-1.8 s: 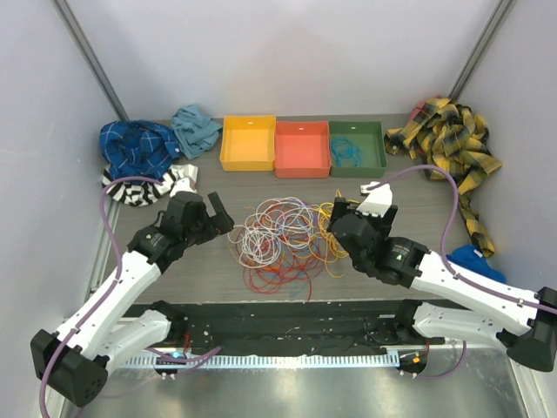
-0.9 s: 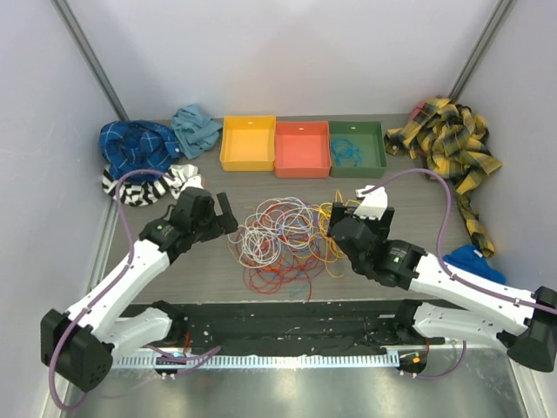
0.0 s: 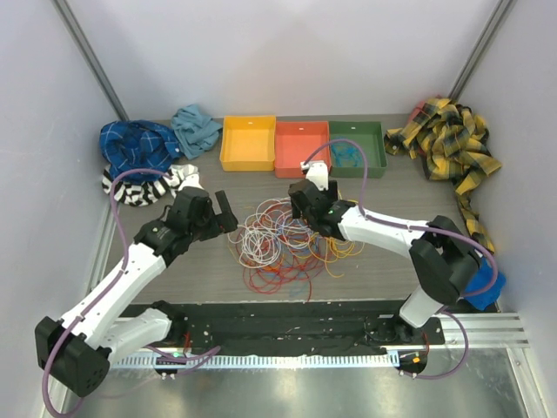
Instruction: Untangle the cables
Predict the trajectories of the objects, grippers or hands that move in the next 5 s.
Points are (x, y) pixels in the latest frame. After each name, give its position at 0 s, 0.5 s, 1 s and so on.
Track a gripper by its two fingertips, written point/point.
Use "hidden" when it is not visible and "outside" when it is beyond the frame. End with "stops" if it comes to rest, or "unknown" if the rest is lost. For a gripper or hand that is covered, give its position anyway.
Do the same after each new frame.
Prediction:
white cable: (284, 218) (284, 218) (283, 186) (287, 168) (272, 130) (280, 124) (295, 135) (299, 149) stops
robot's left gripper: (207, 229)/(236, 220) (205, 231)/(235, 223) (206, 230)/(235, 222) (214, 213)/(240, 202) (198, 221)/(224, 209) (189, 230)/(217, 218) (190, 233)/(218, 221) (190, 233)/(218, 221) (201, 233)/(228, 221) (215, 234)/(241, 222) (204, 236)/(228, 220)
robot's right gripper: (302, 205)/(327, 203) (309, 206)/(316, 205) (307, 148)/(308, 148) (304, 104)/(304, 104) (289, 62)/(289, 62) (309, 56)/(309, 56) (315, 70)/(315, 70) (302, 105)/(330, 111) (281, 171)/(302, 170) (292, 214)/(306, 212) (255, 231)/(267, 227)

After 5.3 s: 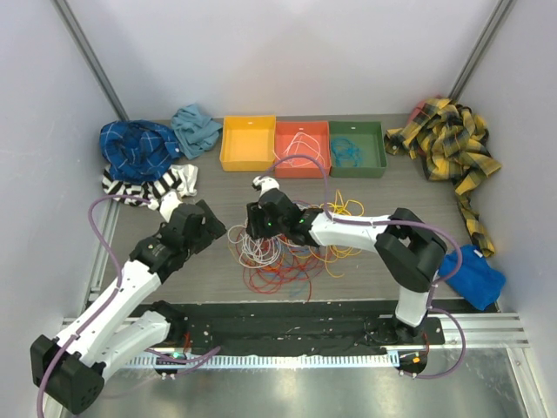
white cable: (253, 242) (253, 239) (258, 193) (276, 186) (277, 185) (275, 179) (271, 166) (251, 136) (247, 133) (252, 140) (260, 144)
robot's left gripper: (197, 242)/(222, 225) (195, 244)/(220, 227) (195, 243)/(219, 226) (216, 226)/(236, 214) (239, 186)/(264, 187) (264, 188)/(284, 196) (264, 143)/(264, 143) (228, 44)/(228, 44) (246, 87)/(247, 87) (247, 97)/(248, 97) (243, 102)/(244, 102)
robot's right gripper: (248, 231)/(259, 227) (255, 224)/(255, 224) (284, 89)/(285, 89) (286, 102)/(286, 102) (291, 88)/(291, 88) (287, 103)/(287, 103) (292, 131)/(321, 124) (278, 177)/(309, 169) (272, 182)/(300, 175) (263, 183)/(288, 178) (269, 177)/(269, 177)

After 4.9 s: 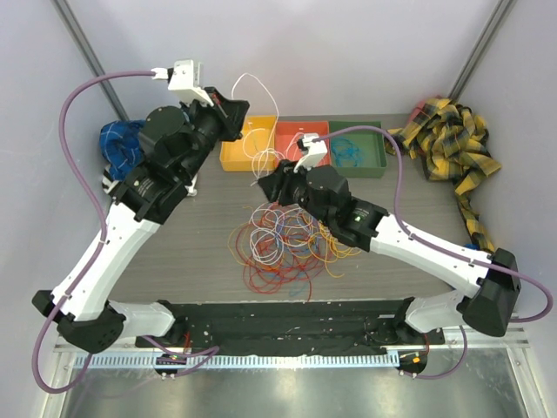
white cable: (260, 141) (259, 150) (264, 155) (254, 169) (229, 182) (229, 167) (237, 155) (245, 148) (251, 143) (254, 144) (259, 144)
robot's left gripper: (247, 102)/(247, 102) (222, 96)/(223, 96) (180, 108)/(180, 108) (157, 109)/(158, 108) (158, 103)/(158, 102) (183, 73)/(183, 73) (189, 26)/(189, 26) (212, 17)/(212, 17) (225, 32)/(225, 32) (228, 46)/(228, 46) (240, 80)/(241, 80)
robot's right gripper: (260, 179)/(271, 177) (303, 180)/(303, 180) (349, 183)/(349, 183) (364, 194)/(369, 197) (355, 198)/(375, 206) (309, 197)/(329, 199) (291, 185)/(310, 184) (272, 189)/(292, 186) (250, 156)/(272, 152) (253, 151)/(253, 151) (282, 89)/(282, 89)

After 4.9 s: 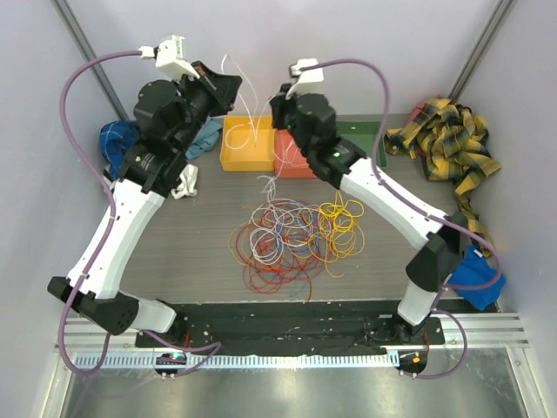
white cable: (259, 144) (264, 145) (272, 149) (284, 156) (286, 161) (286, 162) (286, 162) (287, 162) (285, 160) (277, 164) (274, 172)
robot's left gripper: (239, 77)/(240, 77) (245, 98)/(245, 97) (262, 94)/(262, 94) (292, 106)/(292, 106) (272, 110)/(294, 102) (255, 143)/(283, 136) (267, 187)/(290, 181) (273, 183)/(292, 177) (271, 190)/(271, 190) (257, 173)/(257, 173) (251, 185)/(251, 185)
robot's right gripper: (274, 99)/(274, 99) (297, 95)/(297, 95) (307, 96)/(307, 96) (310, 110)/(310, 110) (299, 113)/(325, 116) (311, 138)/(337, 143) (318, 173)/(343, 177) (321, 188)/(345, 193) (319, 197)/(341, 201) (298, 204)/(318, 205) (278, 190)/(295, 189)

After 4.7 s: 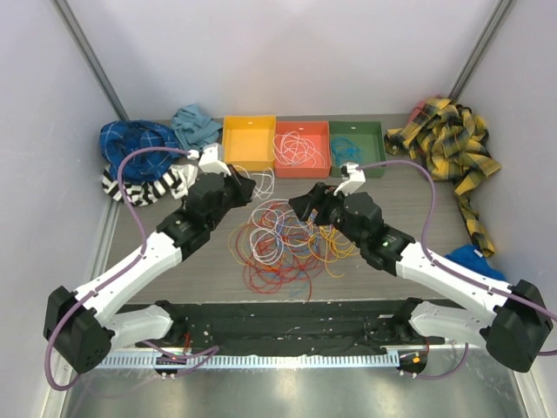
white cable: (272, 169) (274, 173) (276, 178) (280, 172) (290, 166) (295, 166) (288, 158) (281, 151) (292, 140) (294, 144) (294, 147)
robot's left gripper: (253, 181)/(253, 181) (253, 188)/(253, 188) (257, 193)/(257, 193) (246, 191)/(247, 190) (220, 182)/(221, 182) (183, 187)/(183, 187) (227, 173)/(227, 173) (237, 146)/(237, 146) (279, 123)/(279, 123) (286, 139)/(290, 137) (284, 130)/(299, 125)
robot's right gripper: (291, 200)/(310, 200) (271, 190)/(288, 188) (266, 193)/(278, 191) (293, 190)/(293, 190) (342, 167)/(342, 167) (385, 156)/(386, 156) (332, 150)/(332, 150) (314, 136)/(314, 136) (318, 112)/(318, 112) (307, 120)/(309, 120) (311, 123)/(331, 129)

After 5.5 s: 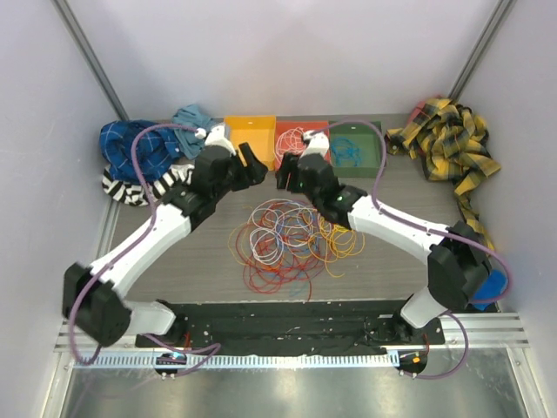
white cable: (275, 233) (275, 233) (275, 233) (275, 233) (275, 233) (273, 228) (259, 179) (268, 191) (279, 197) (282, 194) (288, 179)
robot's left gripper: (246, 172)/(265, 167) (213, 217)/(242, 209) (238, 220)/(249, 217) (247, 216)/(258, 213) (248, 215)/(254, 213) (249, 212)/(249, 212) (214, 124)/(215, 124) (235, 128)/(236, 128) (249, 144)/(249, 144) (245, 147)/(245, 147) (229, 206)/(256, 199)
robot's right gripper: (280, 172)/(298, 172) (302, 210)/(319, 208) (304, 212)/(321, 210) (309, 216)/(325, 214) (310, 218)/(326, 215) (311, 220)/(328, 218) (299, 219)/(316, 217) (286, 192)/(304, 187) (268, 162)/(289, 156) (274, 156)/(274, 156) (297, 132)/(297, 132)

